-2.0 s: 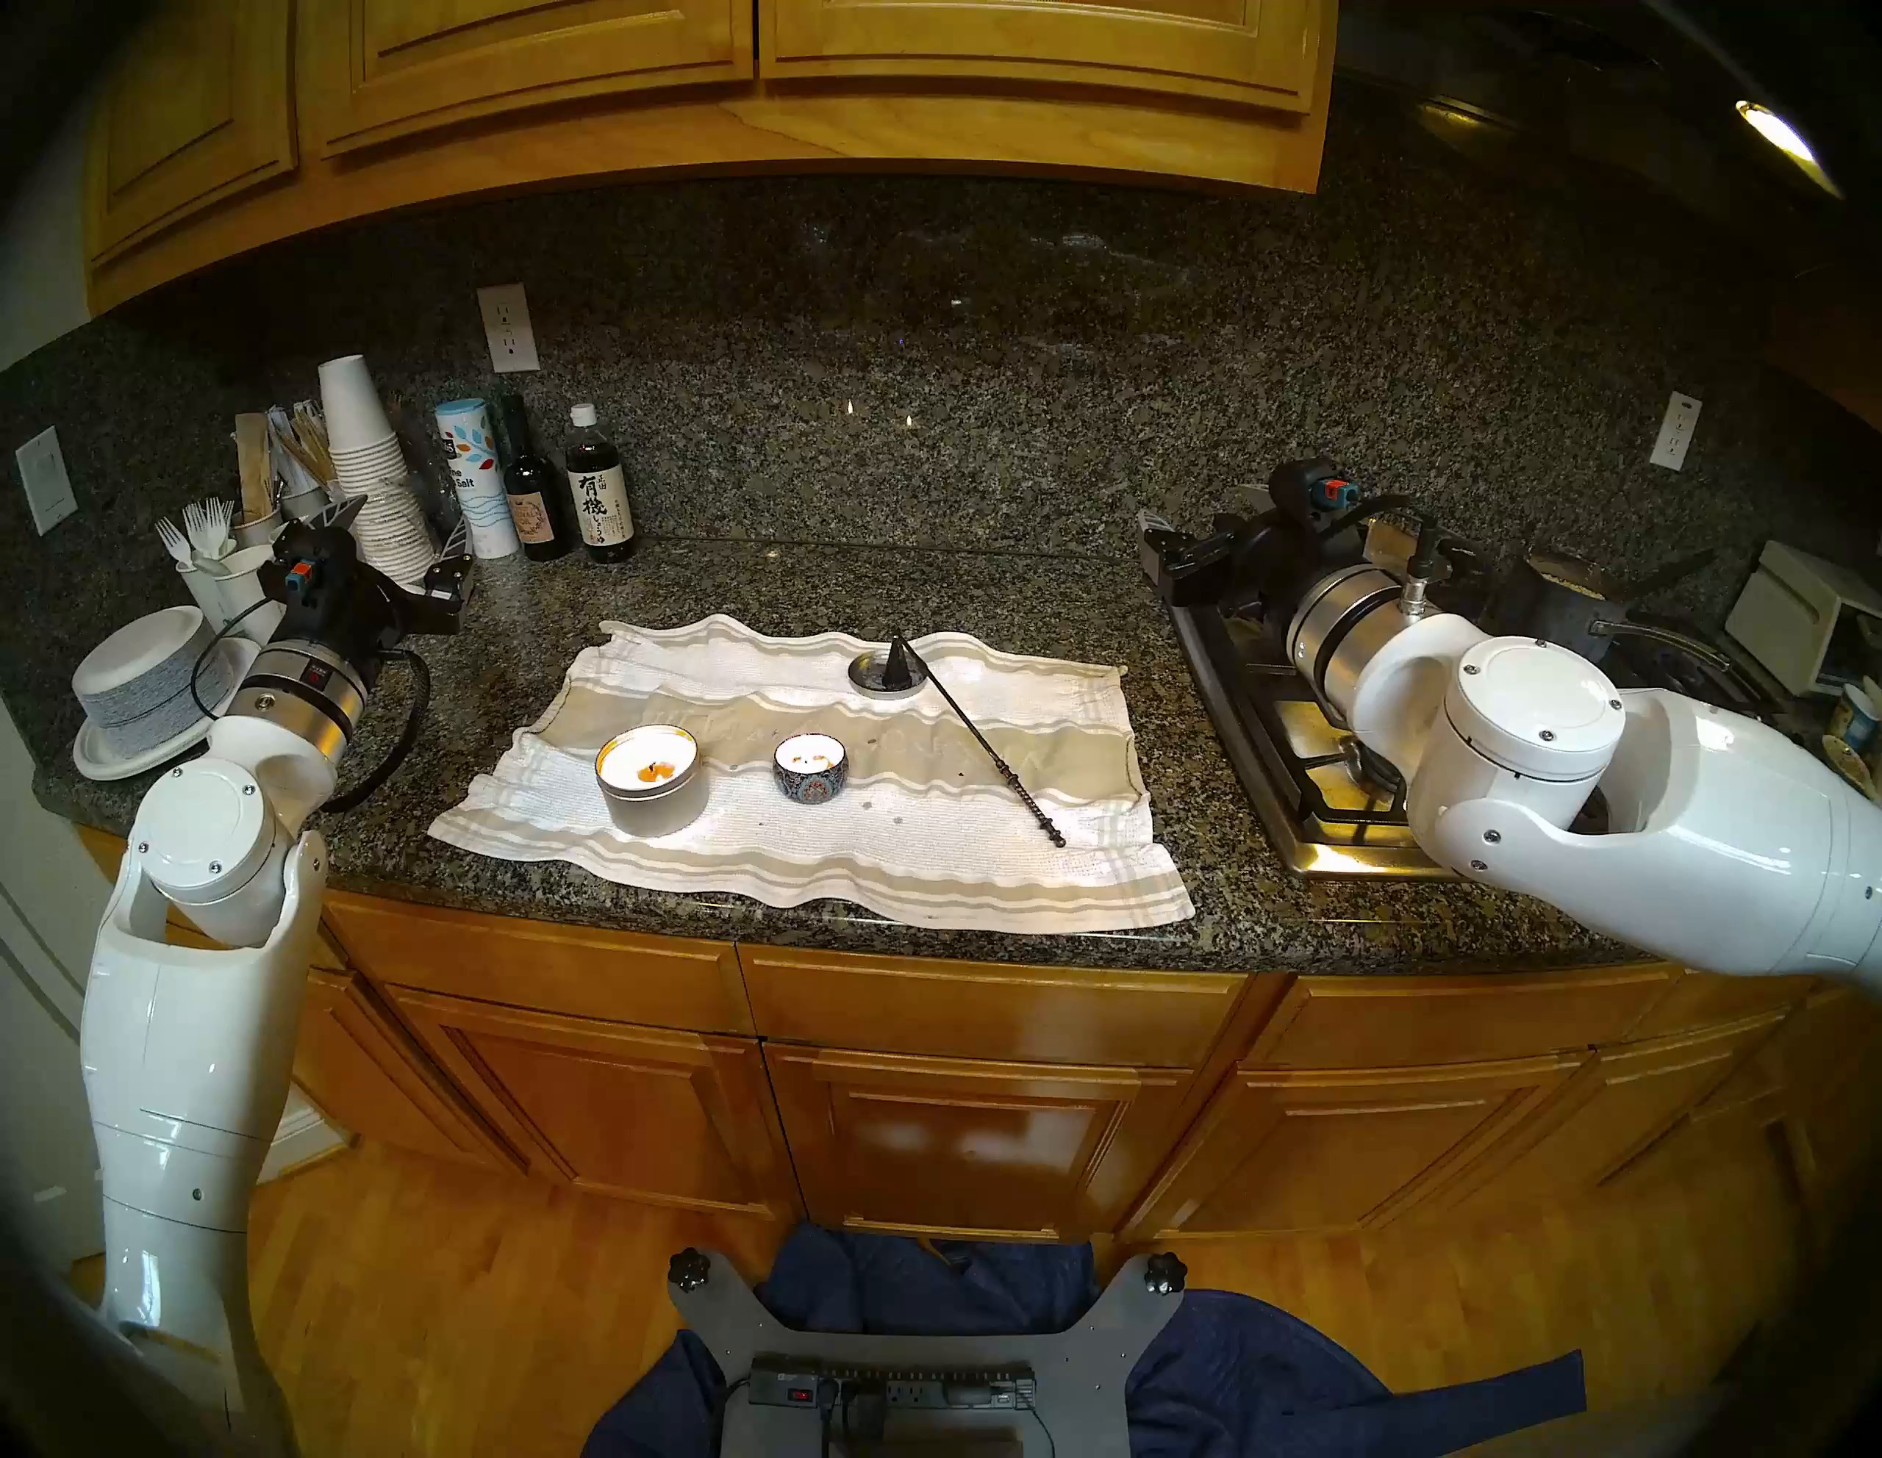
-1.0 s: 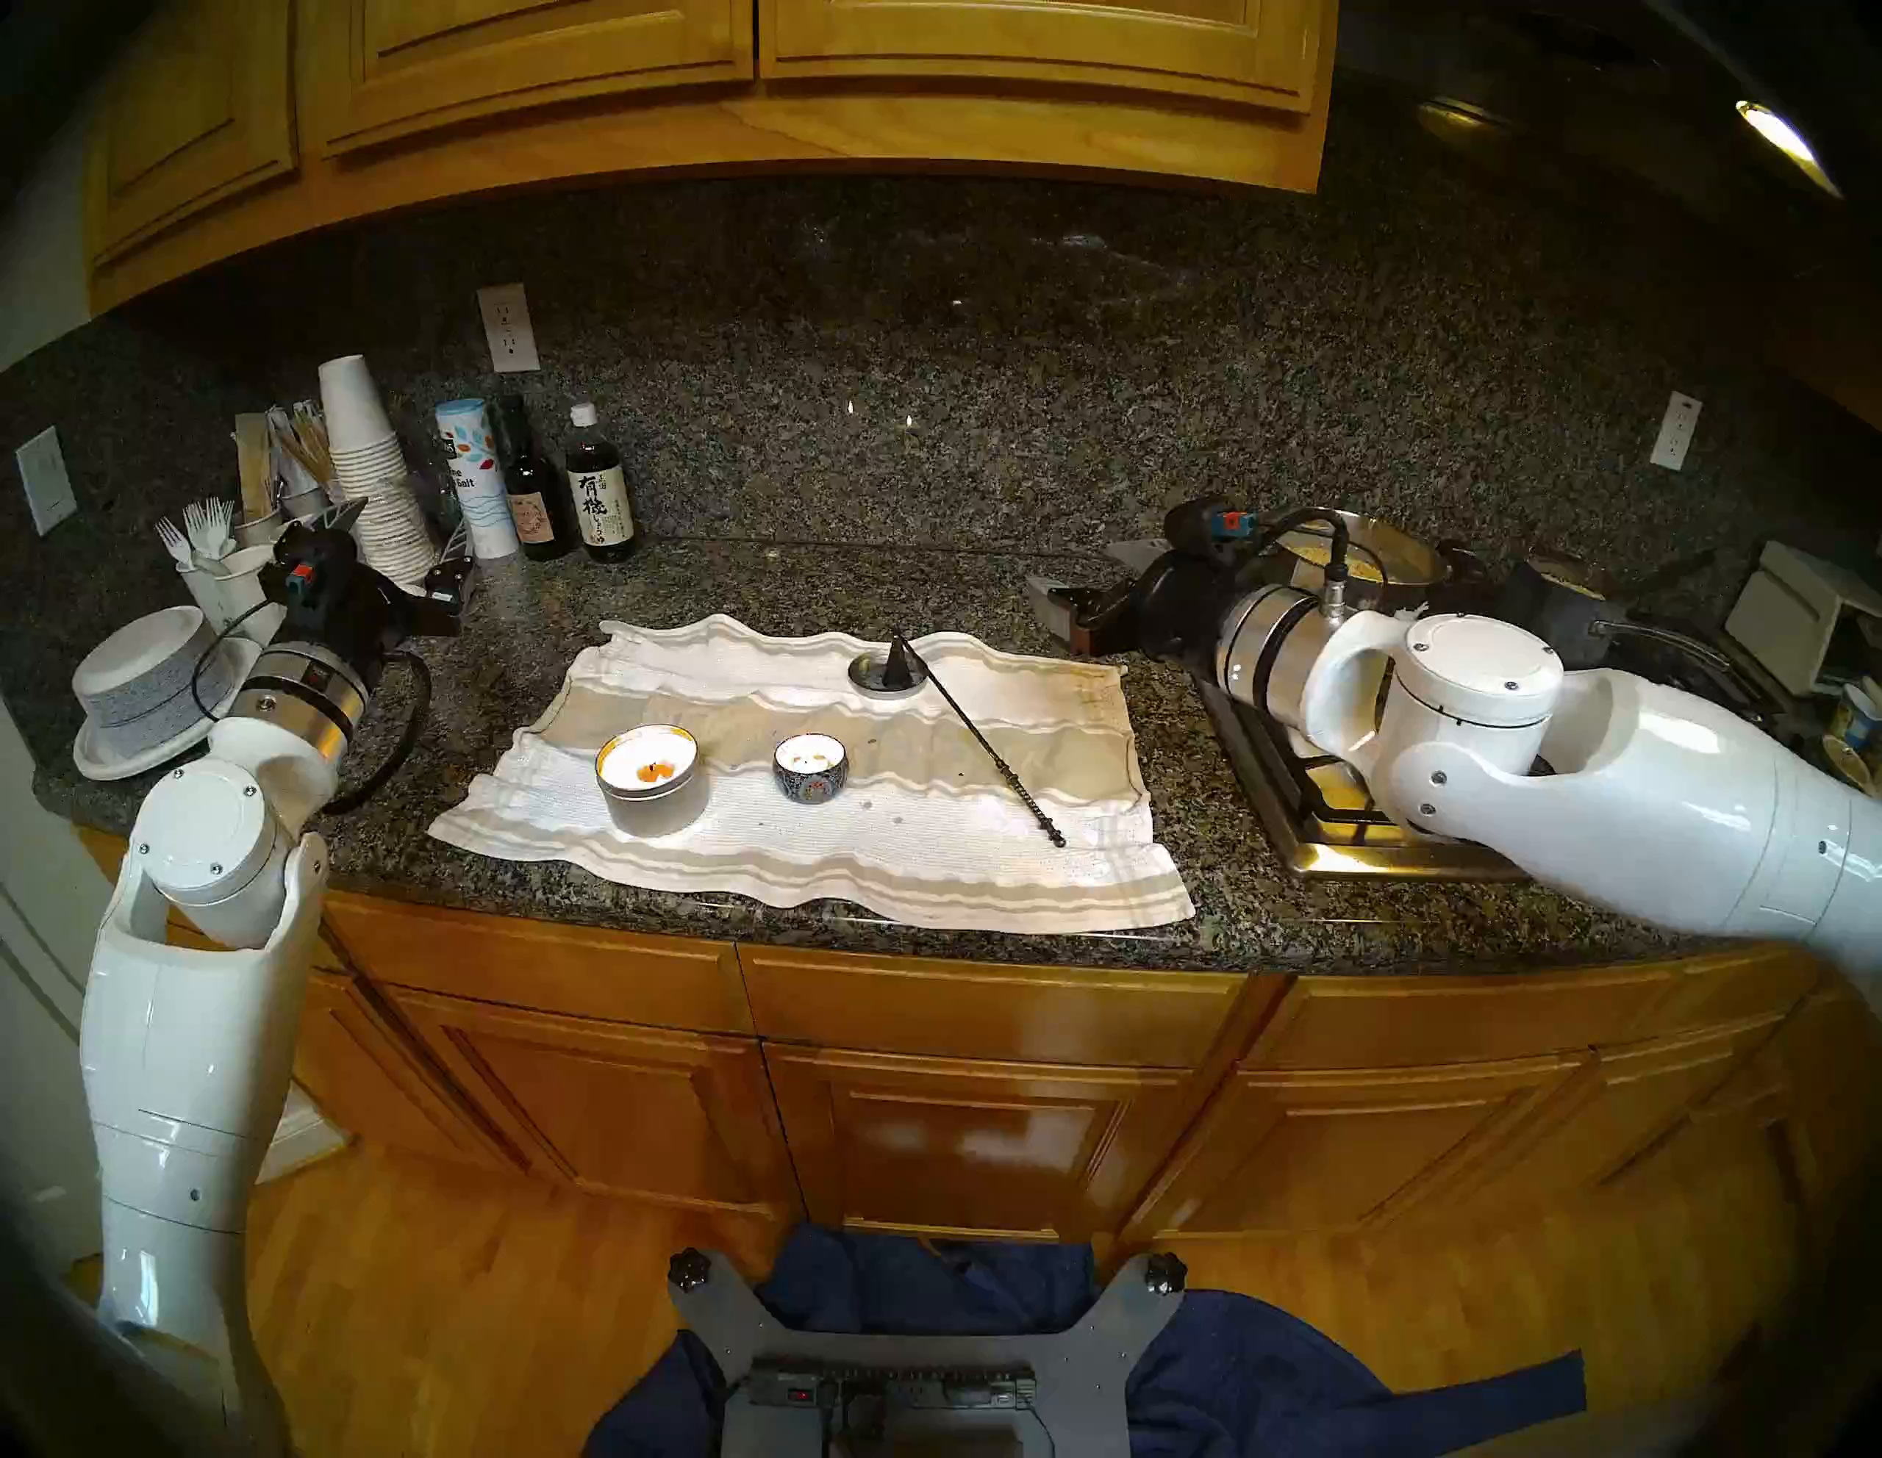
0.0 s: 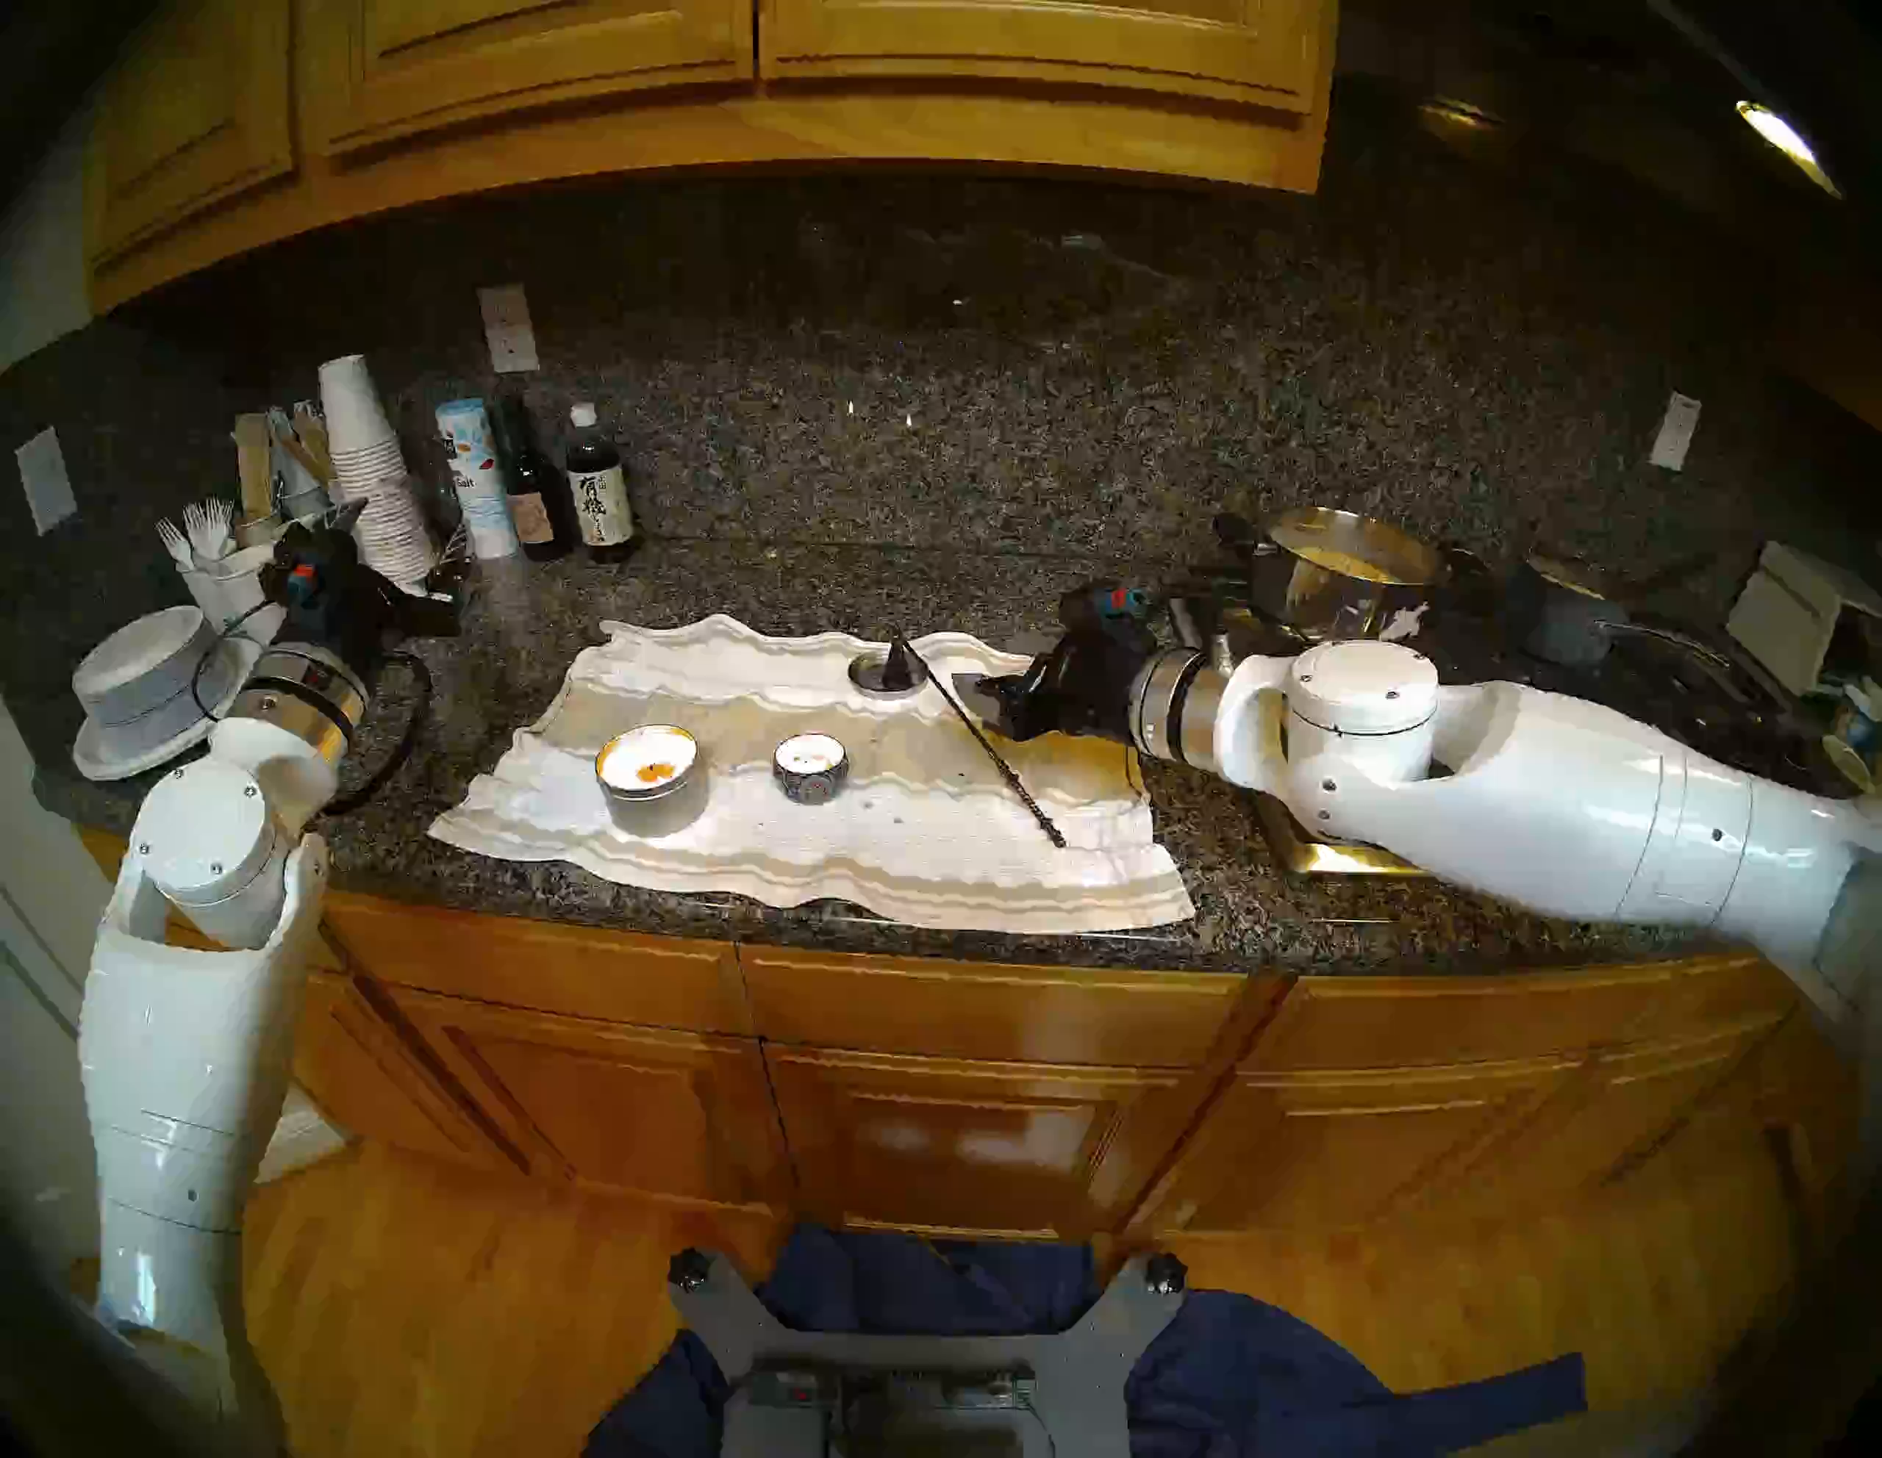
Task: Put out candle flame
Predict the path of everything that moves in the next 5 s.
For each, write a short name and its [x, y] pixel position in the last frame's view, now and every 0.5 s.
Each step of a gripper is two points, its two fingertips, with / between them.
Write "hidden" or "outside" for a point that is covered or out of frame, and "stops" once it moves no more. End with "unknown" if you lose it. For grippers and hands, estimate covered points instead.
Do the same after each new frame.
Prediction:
robot's right gripper: [1045, 647]/[983, 687] [1012, 687]/[972, 715] [994, 712]/[967, 732] [981, 722]/[965, 734] [978, 720]/[976, 722] [991, 701]/[989, 702] [987, 693]/[985, 694] [984, 703]/[983, 704] [996, 730]/[995, 732] [1007, 743]/[1006, 745] [977, 752]/[976, 753]

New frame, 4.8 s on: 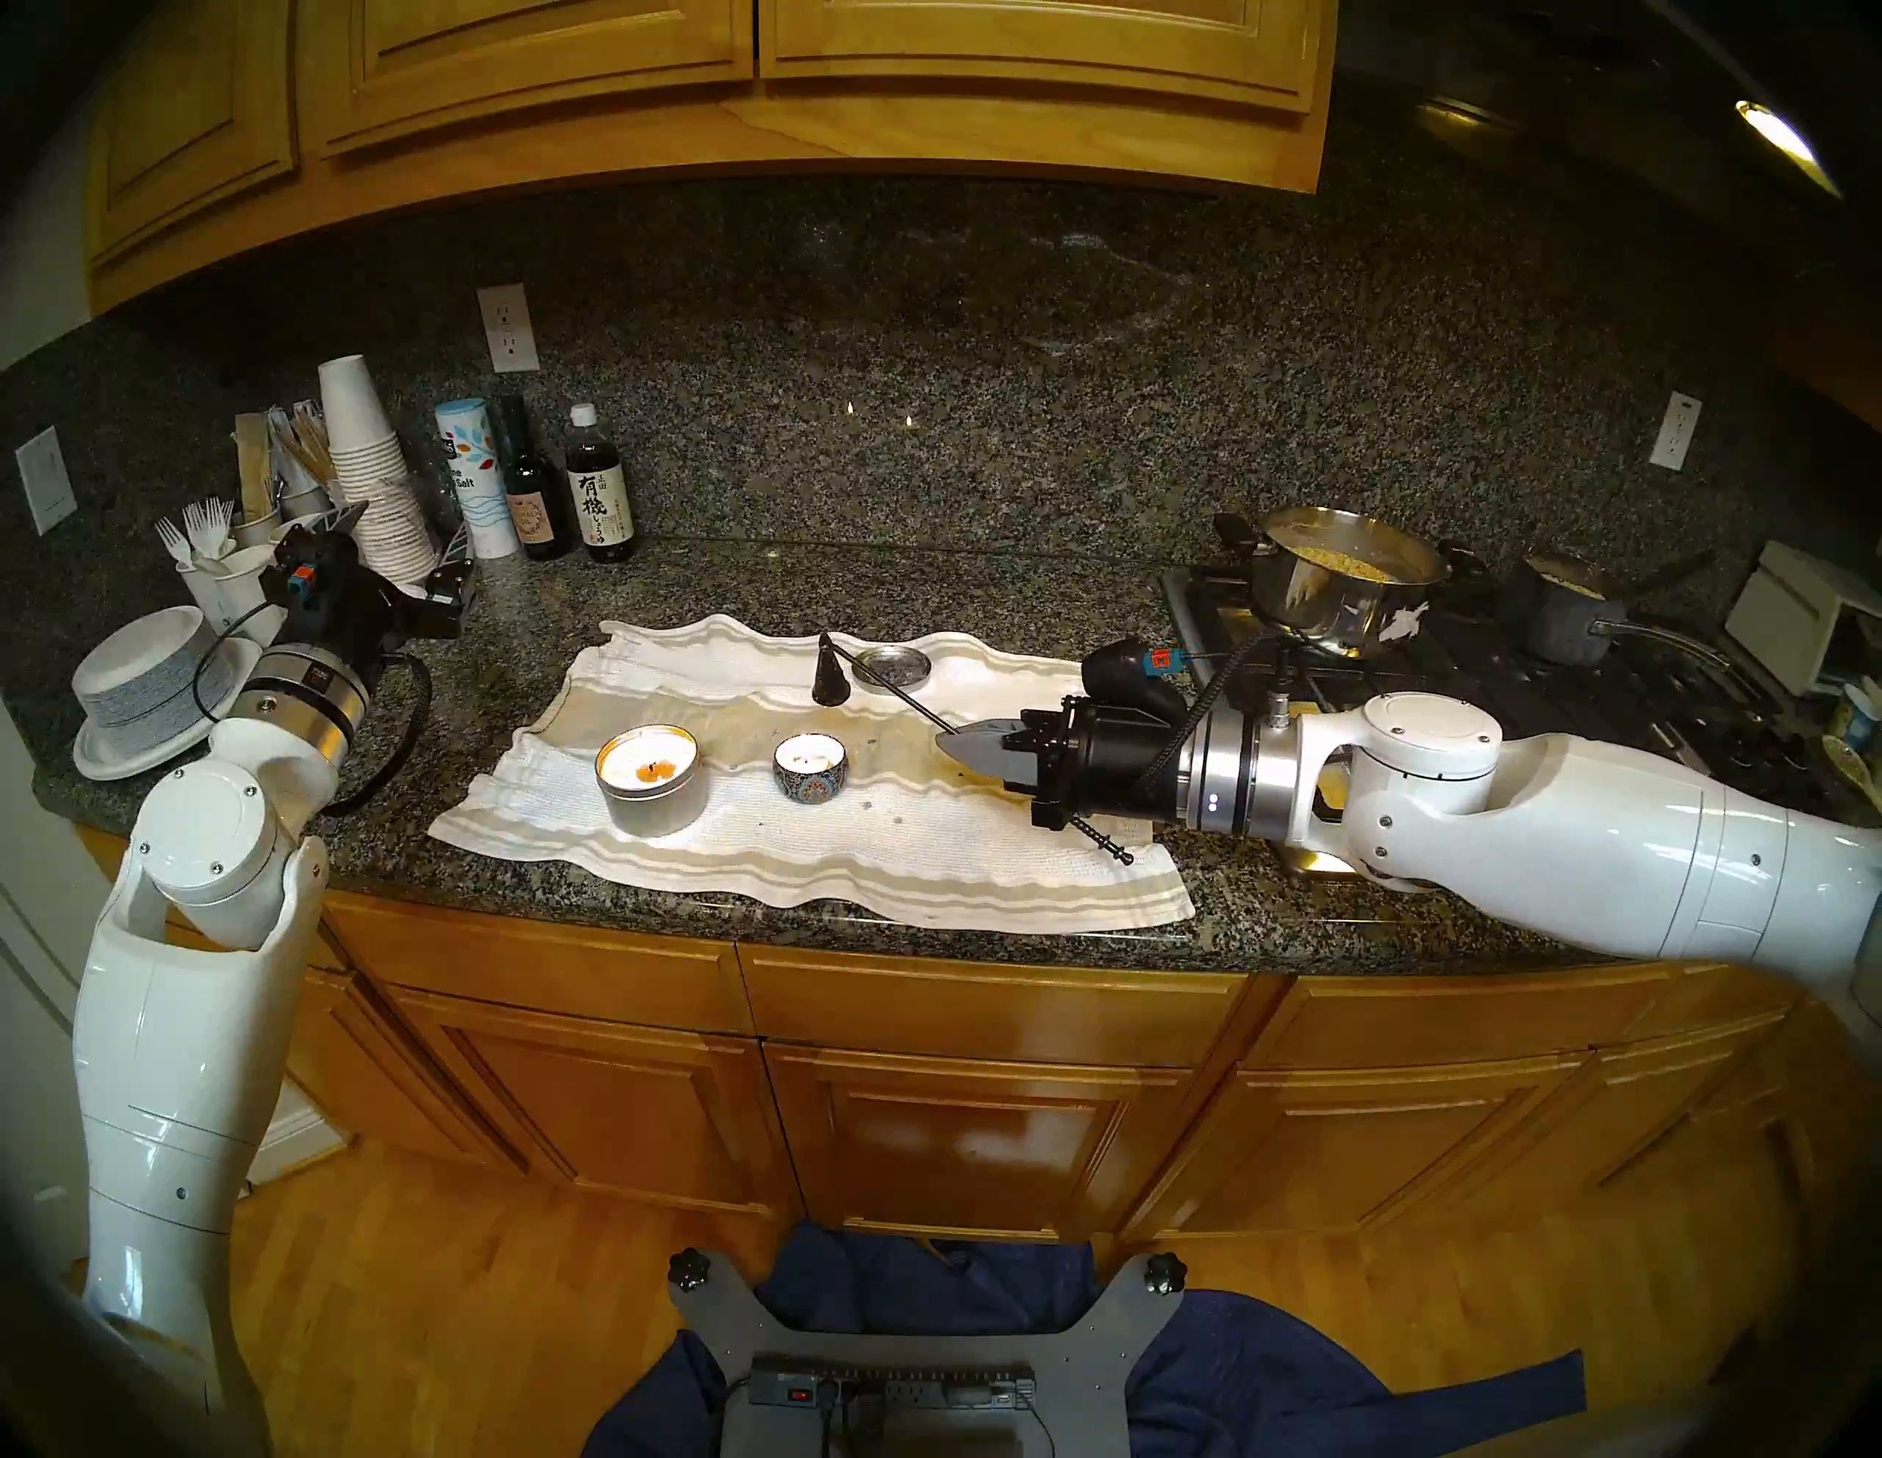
black long-handled candle snuffer: [965, 741] [935, 773] [938, 794] [944, 794] [944, 785] [937, 786] [931, 790] [928, 798] stops
robot's right gripper: [992, 746]/[991, 747] [961, 776]/[960, 778] [964, 796]/[963, 798] [968, 794]/[967, 796] [968, 784]/[967, 785] [960, 776]/[959, 777] [951, 791]/[950, 793] [953, 797]/[952, 798] stops

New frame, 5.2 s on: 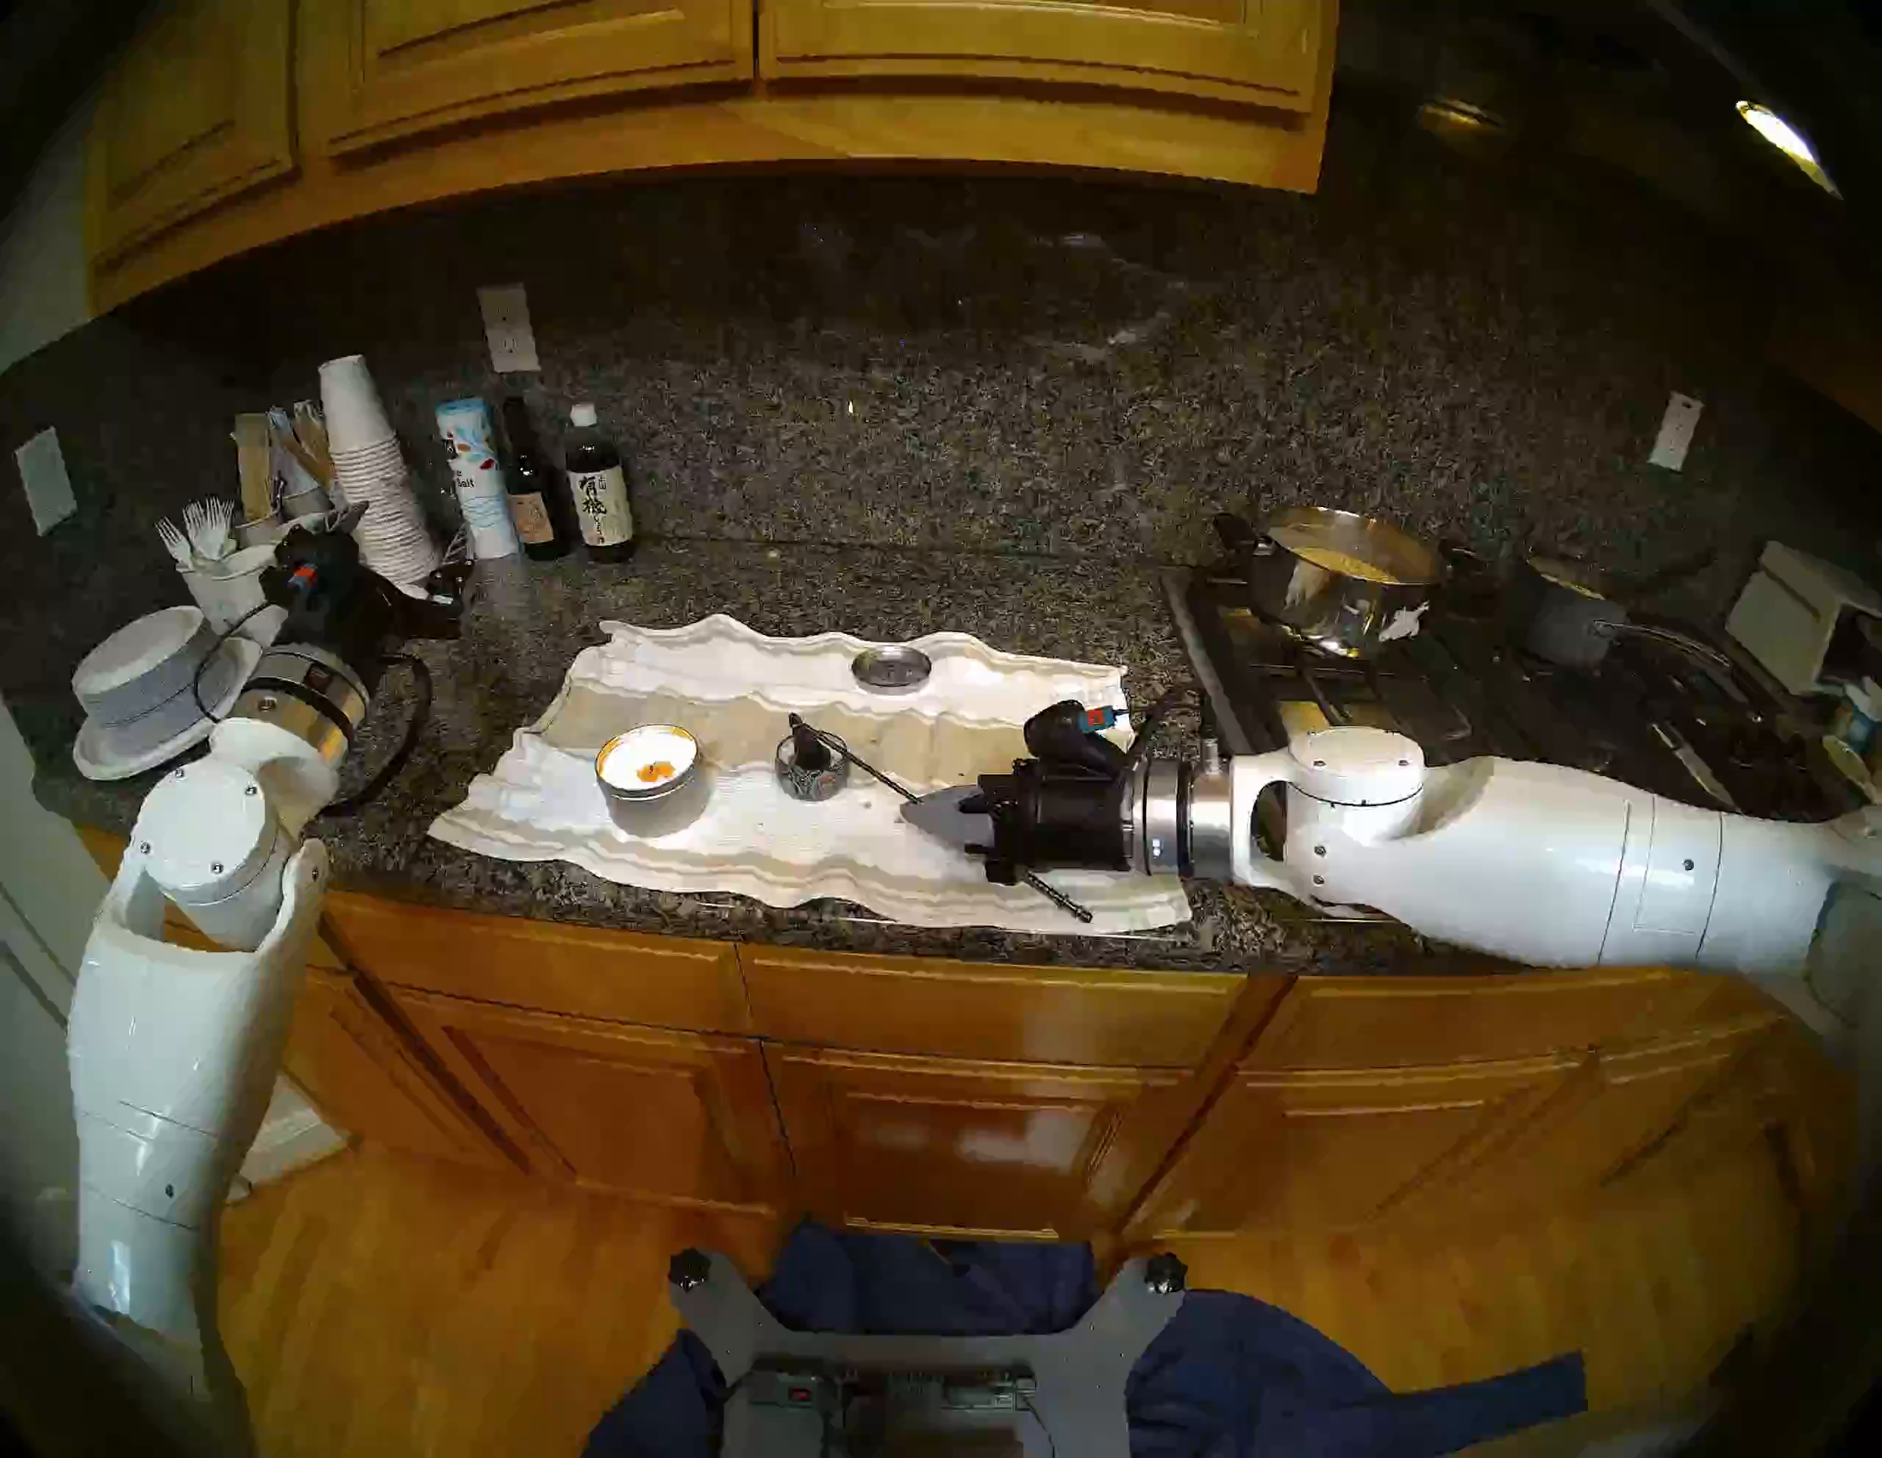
black long-handled candle snuffer: [929, 811] [932, 802] [923, 761] [893, 746] [848, 747] [805, 764] [766, 767] [759, 772] [760, 784] [762, 797] [773, 800]
robot's right gripper: [952, 812]/[951, 813] [955, 803]/[954, 804] [952, 765]/[952, 767] [928, 749]/[927, 751] [880, 744]/[880, 746] [839, 764]/[838, 765] [795, 770]/[795, 771] [790, 775]/[789, 776] [790, 790]/[789, 791] stops

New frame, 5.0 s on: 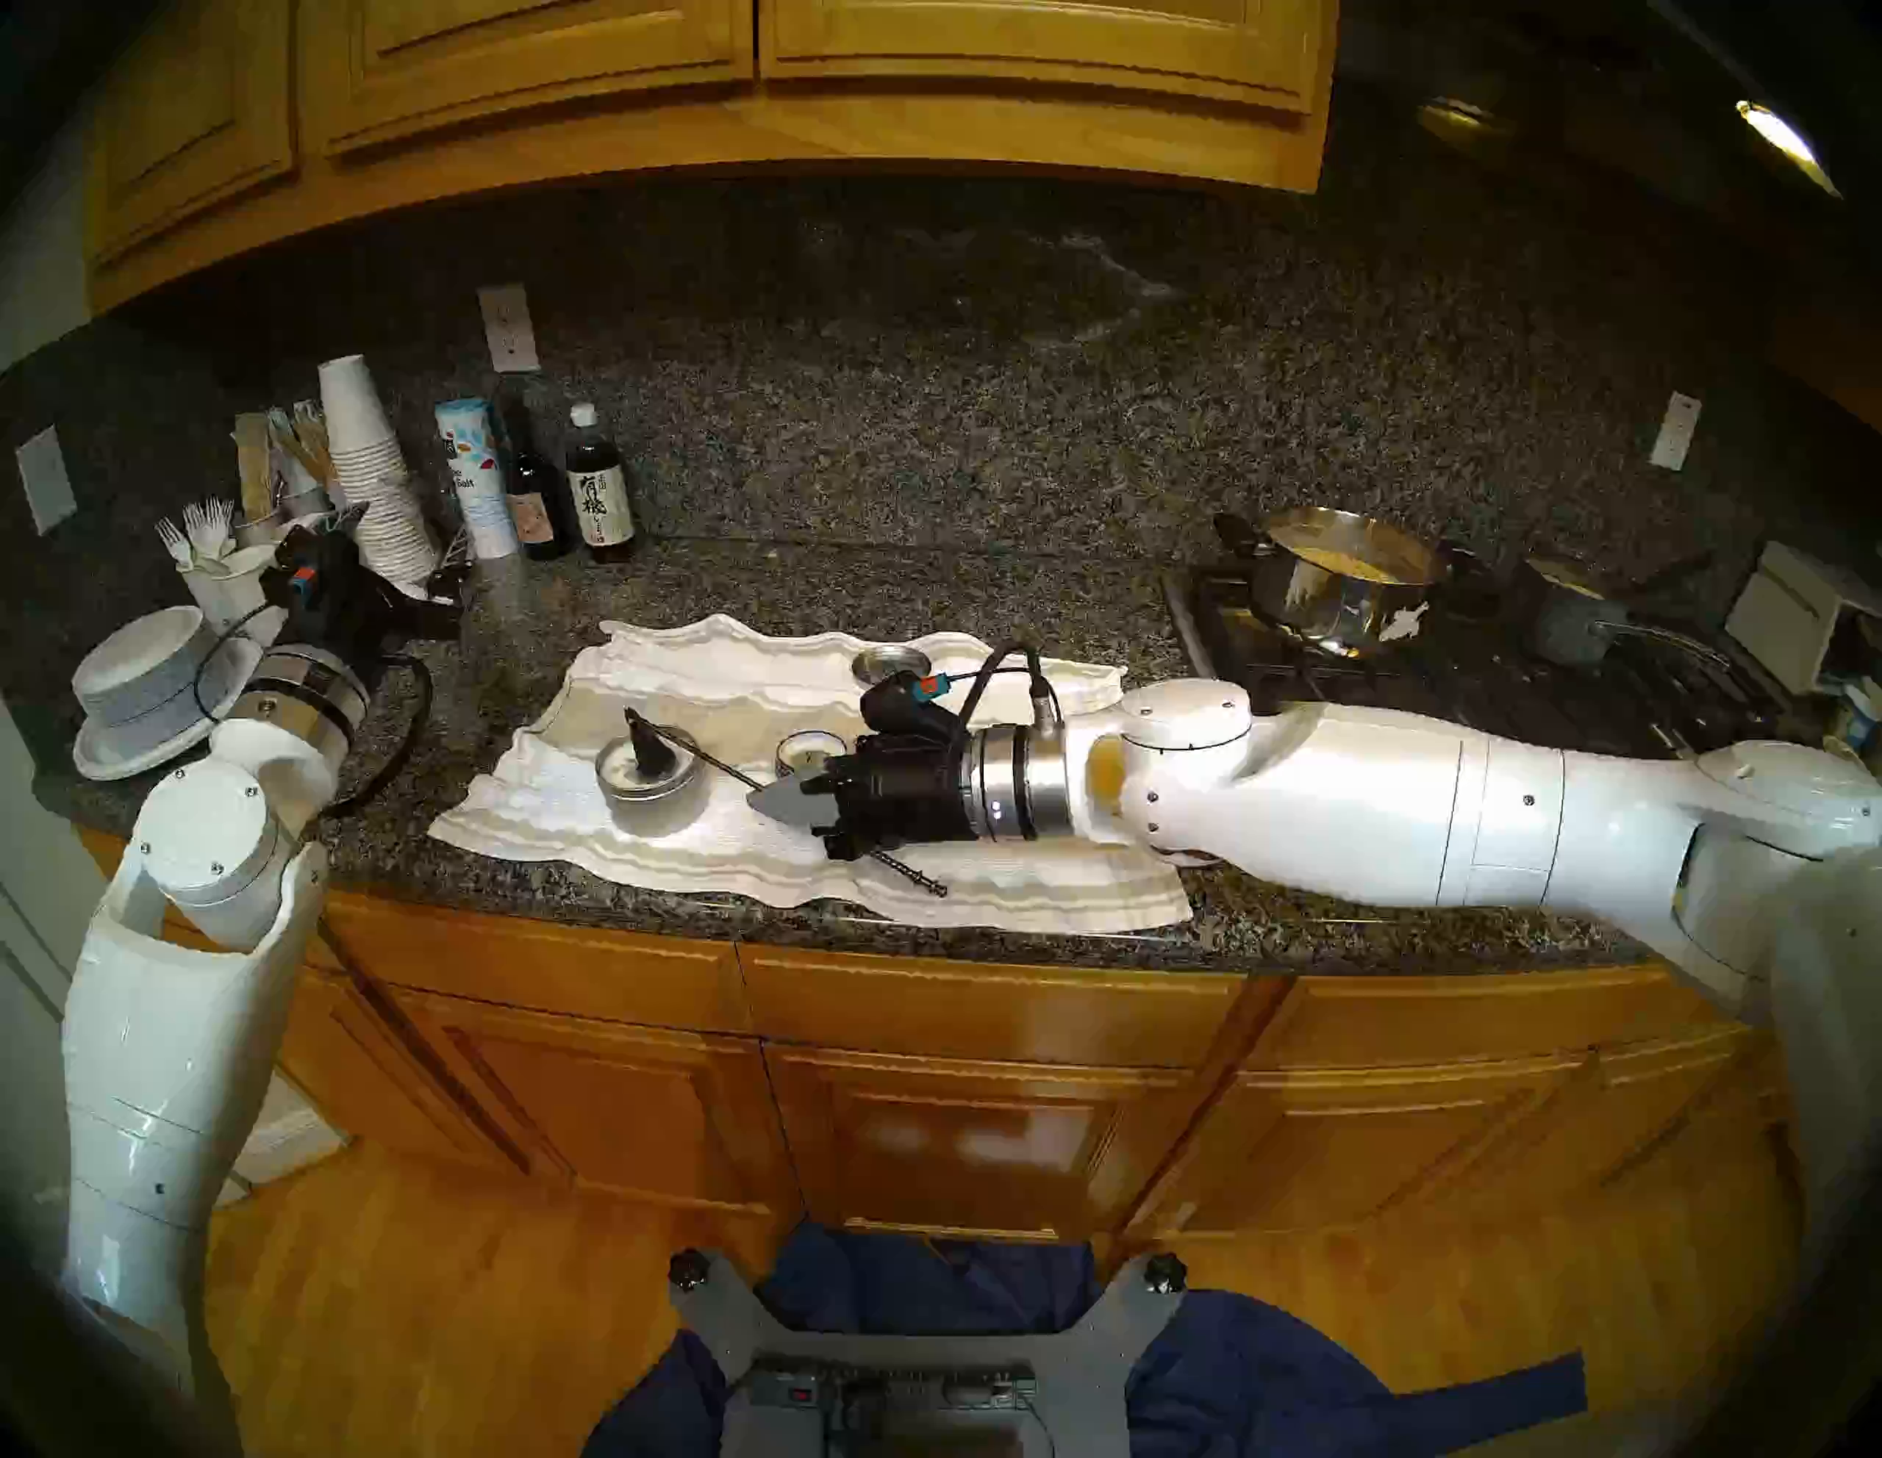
black long-handled candle snuffer: [773, 800] [770, 802] [773, 802] [773, 802] [798, 747] [823, 691] [897, 670] [946, 670] [960, 686] [963, 702] [965, 708]
robot's right gripper: [798, 796]/[797, 797] [795, 801]/[794, 802] [798, 801]/[797, 803] [800, 801]/[799, 802] [807, 760]/[806, 761] [849, 688]/[848, 689] [931, 656]/[930, 657] [962, 671]/[960, 671] [976, 682]/[975, 683] [979, 701]/[978, 702] [978, 711]/[976, 711]

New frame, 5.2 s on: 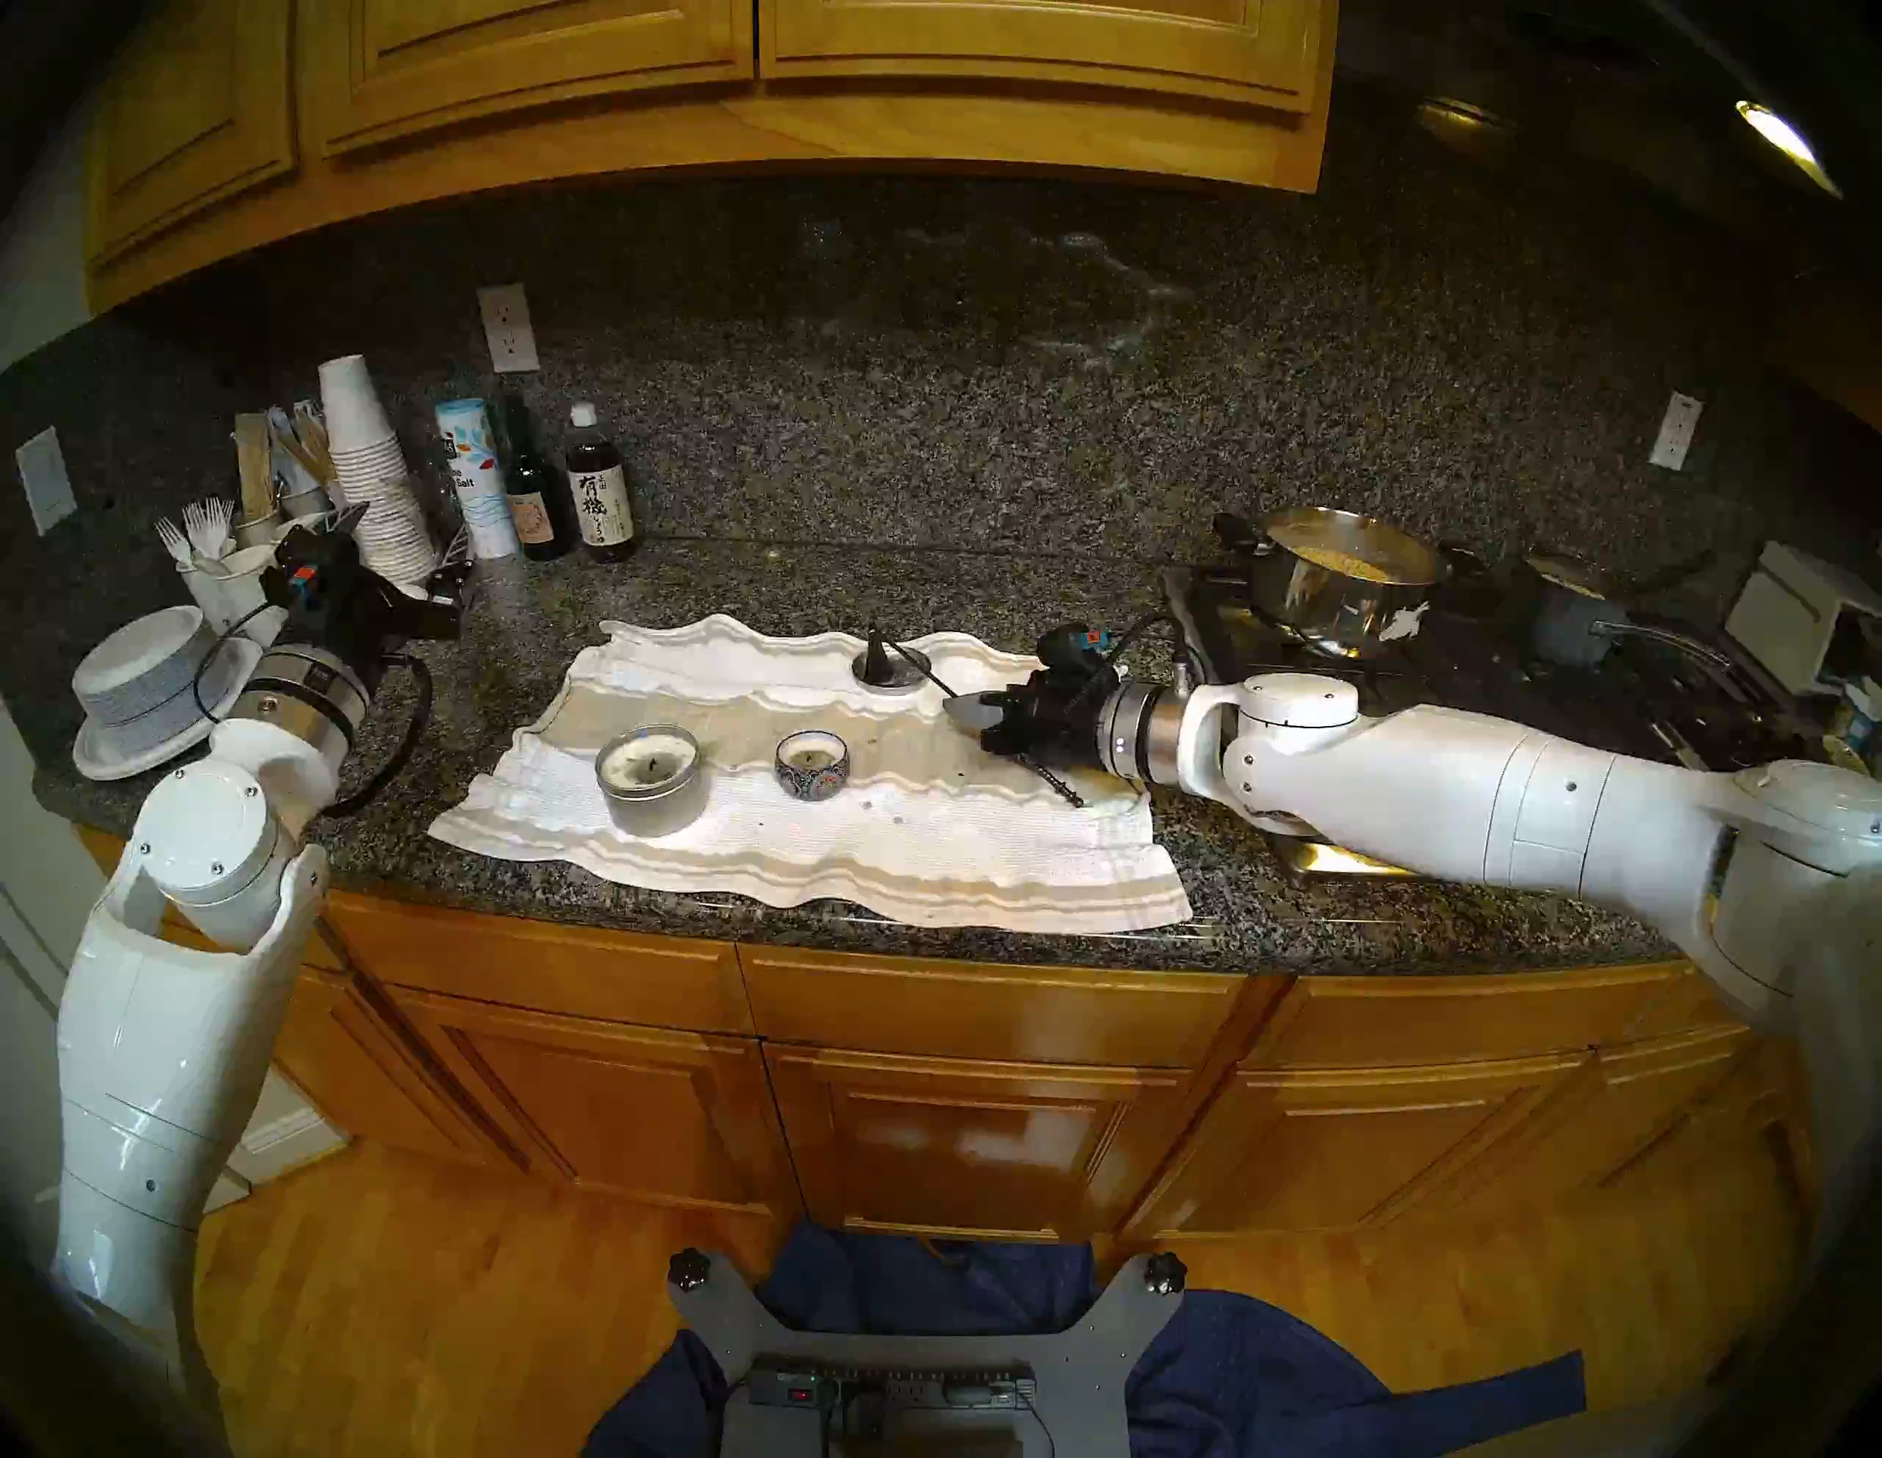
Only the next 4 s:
robot's right gripper: [979, 708]/[977, 708] [985, 703]/[970, 710] [1000, 705]/[968, 724] [1002, 693]/[969, 720] [1009, 671]/[974, 700] [1025, 641]/[991, 665] [1114, 548]/[1063, 572] [1196, 511]/[1131, 532] [1226, 510]/[1159, 527]

